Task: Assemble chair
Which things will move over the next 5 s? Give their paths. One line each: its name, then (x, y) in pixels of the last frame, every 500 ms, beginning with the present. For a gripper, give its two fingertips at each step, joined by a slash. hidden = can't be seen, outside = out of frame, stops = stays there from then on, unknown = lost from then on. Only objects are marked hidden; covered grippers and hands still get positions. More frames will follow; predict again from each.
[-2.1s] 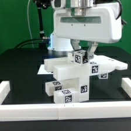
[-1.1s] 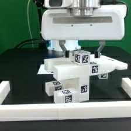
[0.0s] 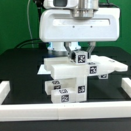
white tagged cube nut: (81, 58) (79, 58) (78, 58) (78, 59) (78, 59) (78, 59) (78, 59) (78, 59) (78, 59) (77, 59) (77, 59)
gripper: (72, 59)/(86, 58) (74, 59)/(84, 59) (73, 59)/(83, 60) (75, 59)/(83, 60) (75, 58)/(85, 61) (70, 59)/(92, 61) (67, 60)/(91, 61) (66, 60)/(89, 59) (70, 60)/(85, 60) (72, 60)/(83, 61) (73, 60)/(81, 62)

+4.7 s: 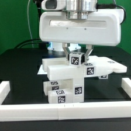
white tagged cube nut: (77, 59) (76, 59) (76, 59) (75, 59) (75, 59) (75, 59) (75, 59) (76, 59) (74, 60) stops
gripper: (72, 60)/(82, 61) (74, 60)/(81, 62) (74, 60)/(78, 62) (74, 60)/(79, 62) (69, 60)/(90, 62) (64, 59)/(90, 59) (68, 62)/(84, 61) (71, 62)/(81, 62) (70, 62)/(79, 63) (72, 61)/(78, 63) (74, 61)/(77, 63)

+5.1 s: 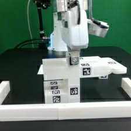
gripper: (73, 61)/(75, 63) (75, 61)/(74, 63) (76, 60)/(73, 65) (82, 43)/(81, 45) (83, 45)/(83, 47) (96, 33)/(102, 33) (96, 34)/(102, 34) (96, 34)/(102, 35) (99, 32)/(108, 32) (107, 26)/(121, 26) (103, 37)/(121, 39)

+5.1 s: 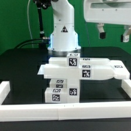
gripper: (104, 38)/(122, 41) (103, 40)/(125, 41) (99, 47)/(120, 48) (99, 53)/(119, 53) (98, 60)/(117, 59) (89, 67)/(108, 67) (94, 72)/(113, 73) (98, 73)/(108, 73) (99, 73)/(107, 73) (99, 73)/(107, 73) (101, 57)/(110, 56)

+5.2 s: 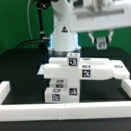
white tagged cube nut: (73, 60) (73, 60) (73, 60) (73, 60) (73, 60) (73, 60) (73, 60) (73, 60) (69, 59) (68, 59) (68, 60)
white tagged cube nut: (102, 43) (93, 39) (86, 38) (79, 37) (76, 42) (76, 44) (76, 47) (76, 49) (77, 50) (76, 50) (75, 51)
partly assembled white chair: (78, 77) (78, 77) (78, 77) (78, 77) (78, 77) (78, 77) (78, 77) (78, 77) (75, 76) (75, 76) (74, 76)
gripper: (97, 43)/(106, 42) (89, 37)/(98, 36) (75, 33)/(85, 32) (74, 35)/(84, 35) (71, 40)/(82, 40) (71, 42)/(81, 42) (71, 45)/(81, 45) (71, 47)/(81, 47) (73, 49)/(83, 48) (71, 49)/(81, 49) (65, 49)/(87, 49)

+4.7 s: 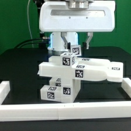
gripper: (70, 49)/(82, 49) (65, 49)/(88, 49) (63, 48)/(86, 47) (64, 51)/(87, 49) (71, 51)/(81, 50) (71, 51)/(81, 51) (72, 51)/(80, 51) (70, 51)/(83, 52) (68, 51)/(90, 51) (67, 52)/(90, 51) (67, 53)/(87, 52)

